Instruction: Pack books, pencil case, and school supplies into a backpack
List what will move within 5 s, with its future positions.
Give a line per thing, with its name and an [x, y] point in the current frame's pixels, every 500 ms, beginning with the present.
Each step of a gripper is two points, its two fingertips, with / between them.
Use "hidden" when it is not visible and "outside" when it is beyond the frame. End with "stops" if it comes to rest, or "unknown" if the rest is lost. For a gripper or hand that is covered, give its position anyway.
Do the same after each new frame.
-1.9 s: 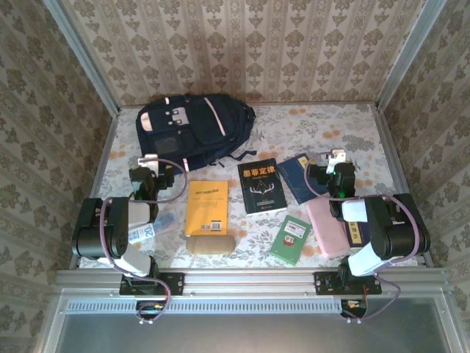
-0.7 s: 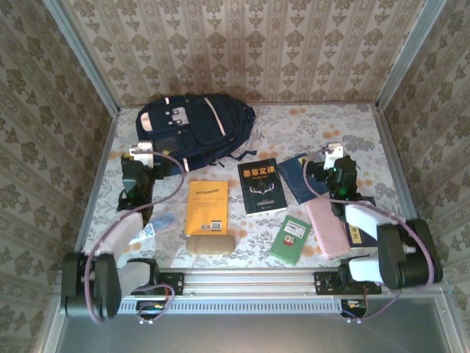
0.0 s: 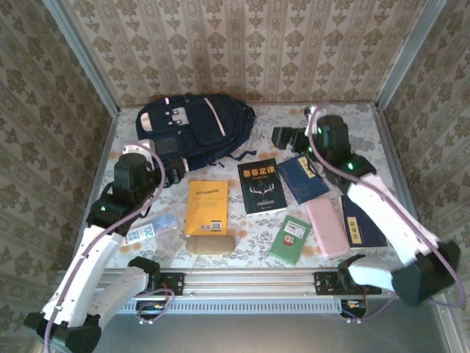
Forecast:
navy backpack: [195, 132] [195, 132] [195, 132] [195, 132] [197, 129] [222, 144] [236, 160] [238, 166] [240, 165] [241, 161] [242, 160]
robot's left gripper: [129, 168]/[160, 160] [139, 189]/[166, 180] [144, 190]/[170, 182] [145, 191]/[171, 183] [140, 195]/[166, 183] [154, 197]/[173, 185] [165, 193]/[185, 182] [159, 193]/[179, 181] [161, 194]/[180, 183] stops
robot's right gripper: [277, 131]/[303, 130] [250, 119]/[265, 125] [251, 112]/[262, 120] [246, 119]/[248, 120] [246, 108]/[247, 109] [272, 119]/[273, 120] [289, 170]/[291, 170] [278, 181]/[295, 181] [236, 221]/[248, 215] [260, 197]/[262, 196] [241, 209]/[250, 208]

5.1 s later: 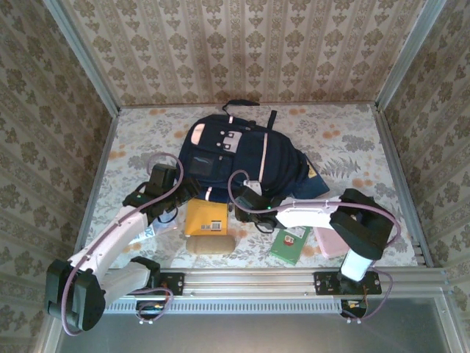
robot's left gripper: [162, 197]/[181, 186] [163, 203]/[181, 191] [162, 205]/[183, 190] [179, 203]/[195, 186] [197, 183]/[197, 183] [202, 177]/[202, 176] [203, 175]/[204, 175] [203, 174]/[203, 174] [198, 173]/[198, 173] [188, 175]/[188, 175] [184, 175]/[184, 175]
robot's right gripper: [241, 209]/[250, 208] [240, 201]/[241, 200] [239, 200]/[239, 200] [233, 201]/[234, 201] [237, 200]/[238, 200] [241, 198]/[245, 198] [242, 198]/[248, 198] [251, 195]/[251, 195] [255, 198]/[256, 197] [264, 205]/[264, 205] [273, 212]/[274, 212]

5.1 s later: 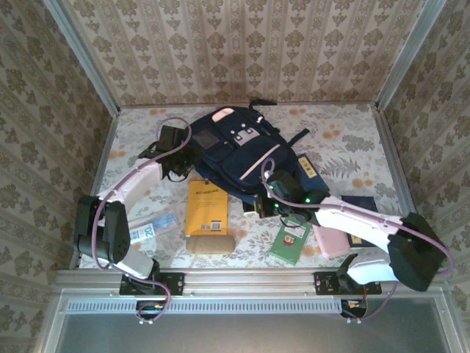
navy backpack: [241, 154] [232, 152] [232, 152] [231, 152] [227, 153] [222, 153] [219, 154] [219, 154] [218, 155] [217, 155] [212, 153]
yellow book: [207, 208] [207, 208] [207, 208] [207, 208] [205, 208] [203, 209] [201, 209] [201, 209] [200, 209] [199, 209] [196, 210]
black book with antlers: [261, 187] [257, 188] [256, 188] [256, 188] [250, 191] [245, 193] [241, 195] [240, 195] [240, 196] [238, 196] [236, 198]
robot's left gripper: [179, 165]/[188, 158] [176, 194]/[185, 182] [195, 197]/[202, 186] [197, 188]/[197, 188] [187, 187]/[187, 186] [165, 181]/[172, 170] [170, 201]/[178, 187] [182, 198]/[185, 193] [179, 195]/[179, 194] [169, 186]/[170, 185] [157, 198]/[163, 186]
robot's right gripper: [258, 206]/[259, 206] [226, 204]/[227, 204] [224, 205]/[224, 205] [226, 208]/[227, 208] [238, 205]/[239, 205] [218, 200]/[218, 200] [207, 202]/[207, 202] [208, 202]/[208, 202] [225, 200]/[225, 200] [229, 198]/[229, 198] [202, 200]/[203, 200]

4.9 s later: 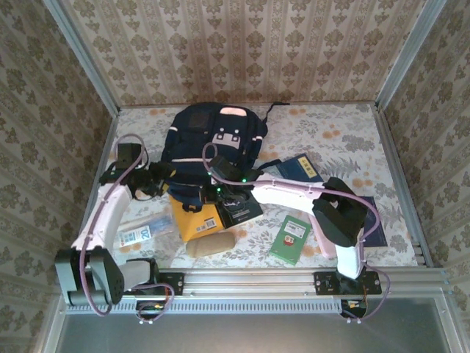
navy backpack: [212, 153] [213, 153] [213, 153] [213, 153] [213, 153] [214, 152] [219, 151] [226, 142] stops
robot's left gripper: [153, 188]/[160, 177] [170, 200]/[176, 189] [175, 192]/[176, 191] [174, 191]/[174, 191] [169, 189]/[170, 189] [168, 189]/[168, 189] [188, 179]/[196, 171] [180, 173]/[192, 165] [161, 198]/[176, 191] [155, 223]/[169, 214] [157, 218]/[171, 209]
robot's right gripper: [204, 197]/[204, 197] [201, 199]/[201, 199] [203, 201]/[203, 201] [217, 200]/[218, 200] [236, 192]/[236, 192] [256, 175]/[256, 175] [268, 152]/[268, 152] [274, 129]/[278, 132] [264, 145]/[282, 148] [223, 210]/[238, 206] [212, 213]/[225, 210]

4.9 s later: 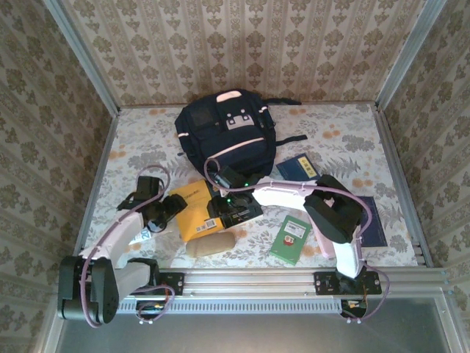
yellow book: [195, 210] [194, 210] [194, 208] [193, 206] [194, 199] [195, 188] [196, 178] [205, 182] [212, 184] [212, 182] [210, 176]
robot's left gripper: [156, 218]/[170, 208] [160, 216]/[172, 206] [160, 206]/[169, 198] [170, 203]/[172, 202] [161, 198]/[163, 197] [163, 184]/[164, 183] [170, 173]/[171, 172] [165, 184]/[176, 176] [175, 182]/[186, 173] [183, 172]/[189, 164] [179, 167]/[180, 165]
robot's right gripper: [213, 213]/[226, 210] [210, 213]/[222, 210] [210, 211]/[222, 209] [210, 211]/[221, 208] [214, 207]/[229, 205] [212, 182]/[229, 186] [201, 175]/[206, 182] [212, 179]/[213, 180] [218, 181]/[218, 183] [218, 179]/[218, 181] [221, 173]/[224, 179]

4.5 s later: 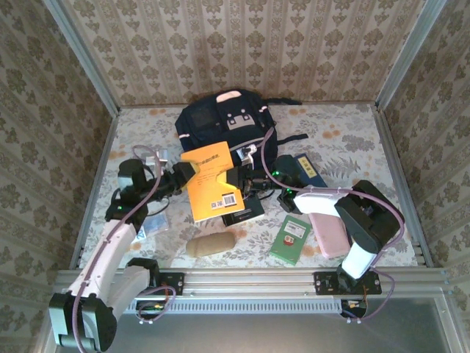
yellow book: [212, 182] [210, 176] [207, 169] [208, 166] [258, 150] [306, 169] [303, 177] [300, 183] [300, 185] [291, 180] [270, 161]
robot's left gripper: [182, 173]/[189, 164] [180, 167]/[181, 165] [167, 165]/[166, 162] [173, 164]/[173, 161] [175, 158]/[182, 149] [210, 146]/[224, 149] [220, 133]/[231, 136] [229, 150]/[237, 151] [234, 152]/[234, 152] [213, 100]/[214, 100] [213, 100]/[214, 100]
robot's right gripper: [218, 179]/[218, 181] [221, 174]/[224, 180] [228, 169]/[231, 181] [222, 169]/[223, 174] [258, 162]/[259, 164] [309, 176]/[311, 178] [306, 189]/[309, 190] [305, 191]/[309, 192] [305, 193]/[308, 194] [305, 189]/[308, 189] [281, 171]/[284, 172]

